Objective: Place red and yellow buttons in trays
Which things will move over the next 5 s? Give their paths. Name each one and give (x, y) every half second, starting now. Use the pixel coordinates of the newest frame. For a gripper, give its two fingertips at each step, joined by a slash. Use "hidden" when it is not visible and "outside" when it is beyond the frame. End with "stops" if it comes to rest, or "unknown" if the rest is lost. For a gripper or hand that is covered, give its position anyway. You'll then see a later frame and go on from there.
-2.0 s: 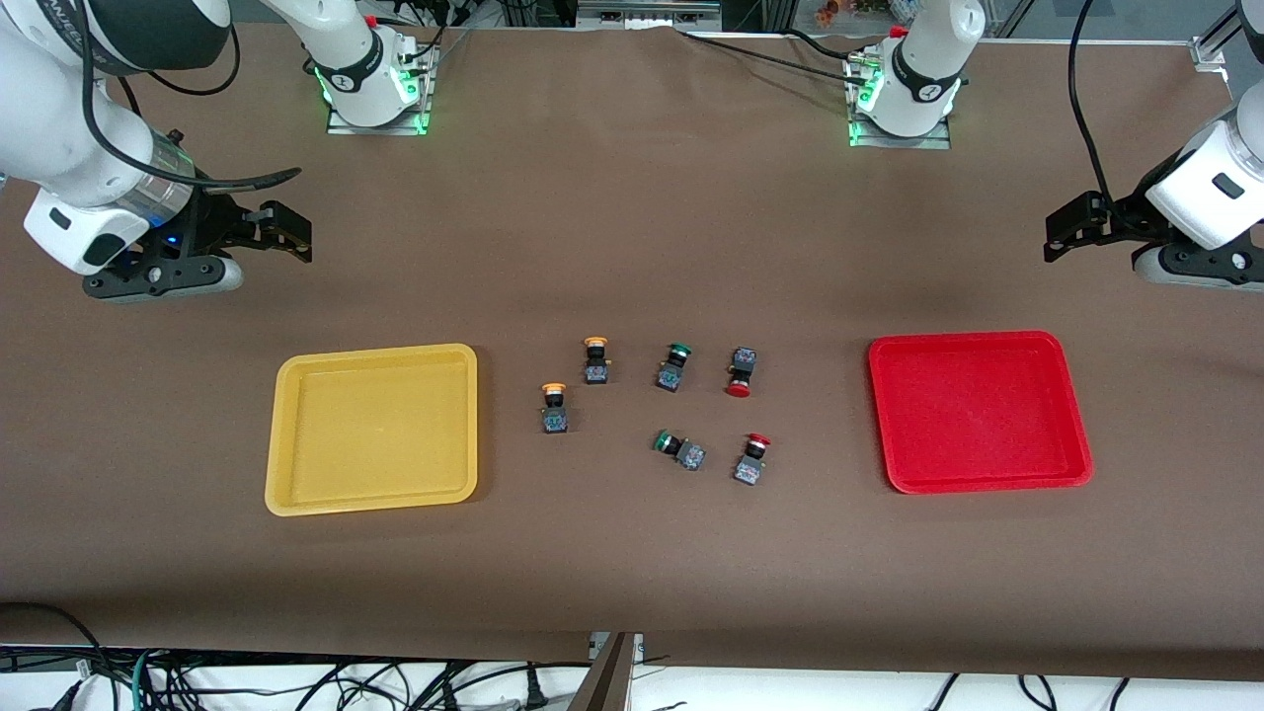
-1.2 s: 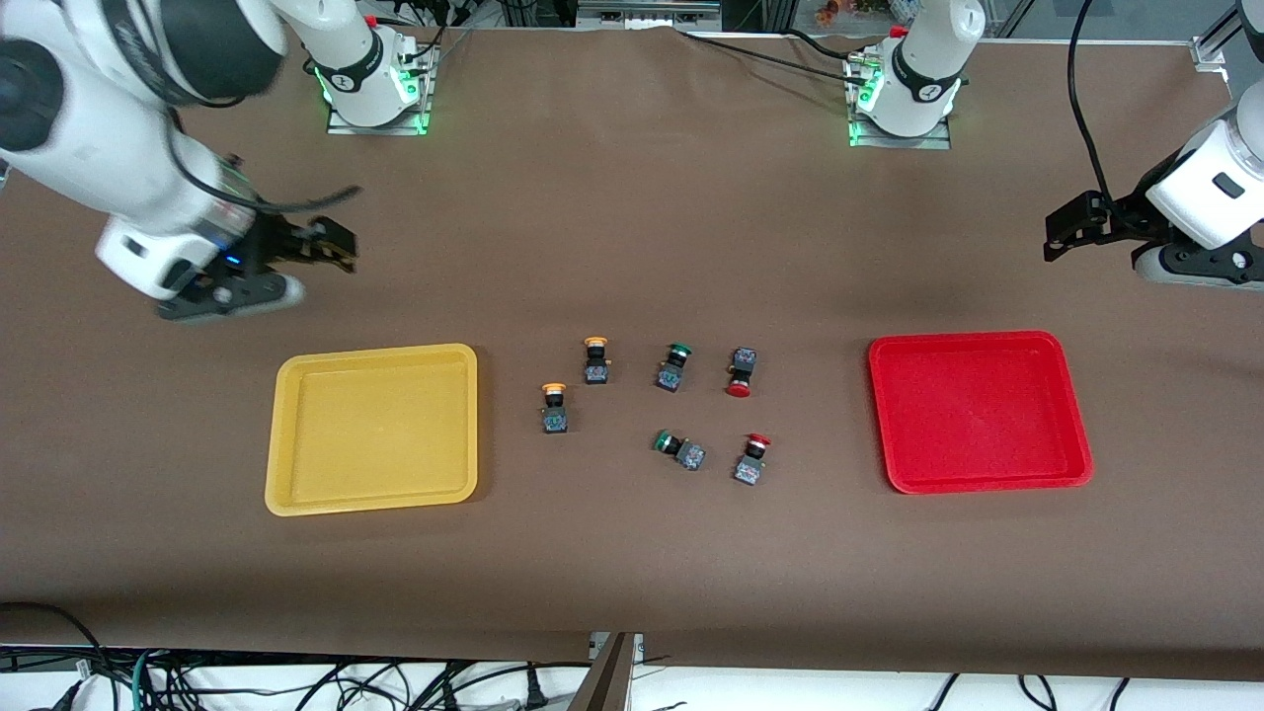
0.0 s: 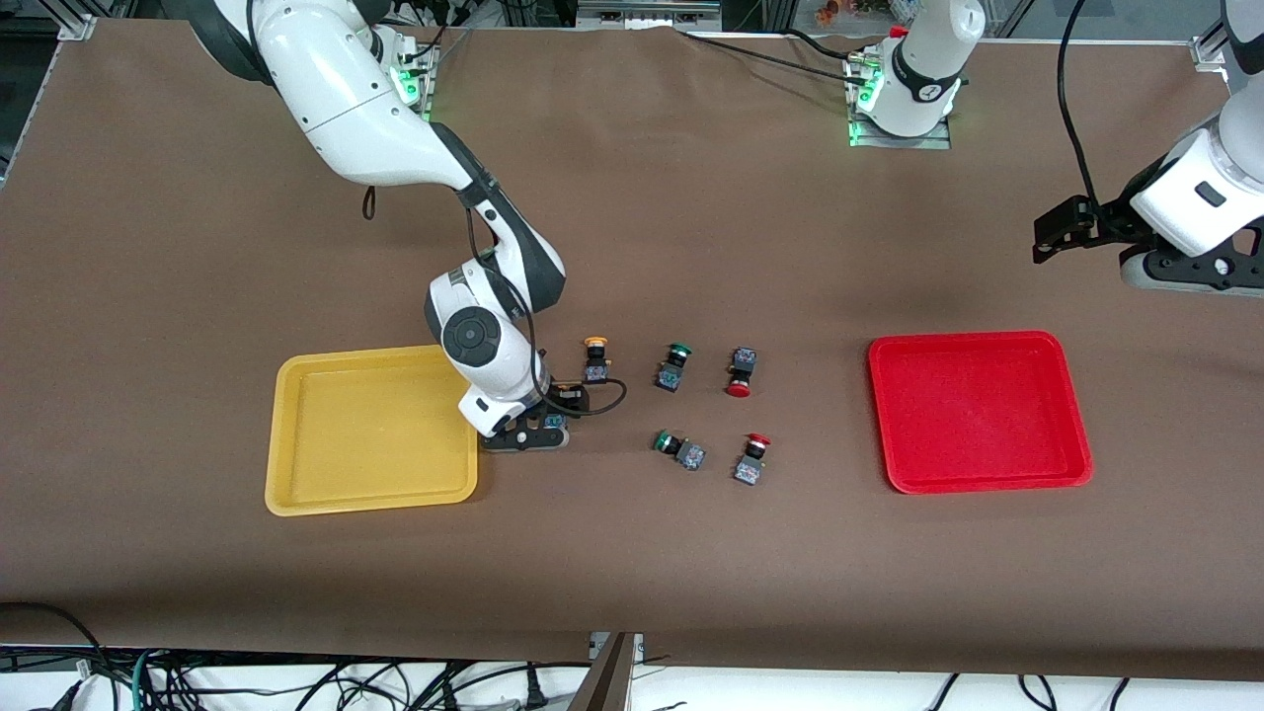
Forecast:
yellow push button: (555, 407) (528, 403) (393, 434) (386, 445) (385, 446) (385, 446) (385, 446) (385, 446) hidden (385, 446) (385, 446)
yellow push button: (596, 361) (596, 361) (596, 361) (596, 361) (596, 361) (596, 361) (584, 366) (511, 388) (444, 408) (428, 414) (423, 417)
robot's left gripper: (1038, 255)/(1117, 262) (1030, 255)/(1107, 261) (1030, 254)/(1107, 261) (1030, 254)/(1107, 261) (1030, 254)/(1107, 261) (1030, 254)/(1107, 261) (1030, 254)/(1107, 261) (1000, 256)/(1073, 265) (820, 338)/(882, 347) (768, 415)/(822, 422) (739, 439)/(791, 449)
robot's right gripper: (534, 414)/(577, 412) (519, 415)/(542, 414) (396, 439)/(420, 432) (373, 450)/(416, 438) (483, 391)/(538, 390) (575, 360)/(624, 365) (581, 363)/(608, 366) (503, 384)/(527, 382) (414, 418)/(438, 413) (398, 416)/(451, 407) (322, 339)/(390, 330)

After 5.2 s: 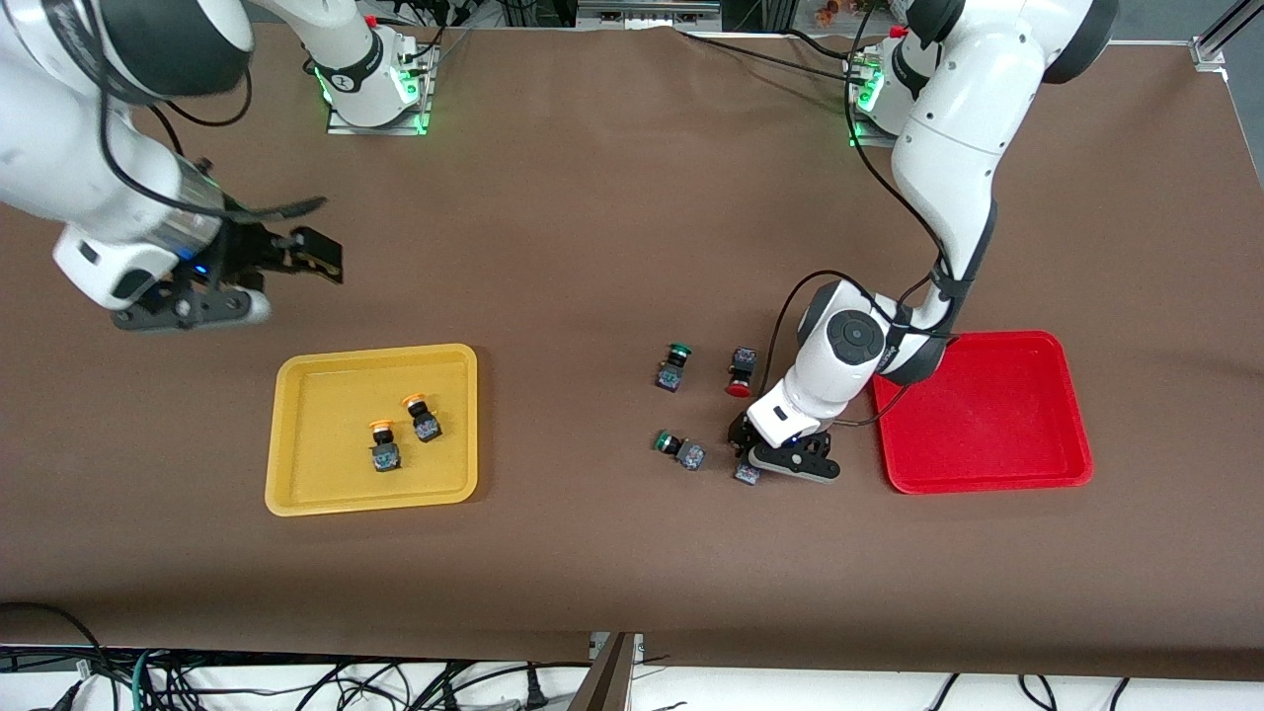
red push button: (751, 460) (765, 464) (846, 434) (956, 401) hidden (944, 399) stops
red push button: (741, 371) (741, 371) (741, 371) (741, 371) (741, 371) (741, 371) hidden hidden hidden hidden (897, 393)
robot's left gripper: (738, 451)/(788, 464) (747, 464)/(770, 470) (841, 415)/(866, 420) (947, 392)/(970, 401) (865, 379)/(915, 402) (756, 362)/(808, 370) (716, 361)/(766, 367) (734, 358)/(755, 362) (862, 362)/(886, 368) (922, 373)/(956, 386) (964, 382)/(1029, 403)
robot's right gripper: (268, 288)/(340, 280) (243, 266)/(314, 260) (230, 275)/(305, 269) (237, 288)/(312, 283) (223, 282)/(297, 277) (220, 281)/(294, 277) (206, 283)/(282, 280) (200, 287)/(277, 284) (195, 294)/(273, 292) stops

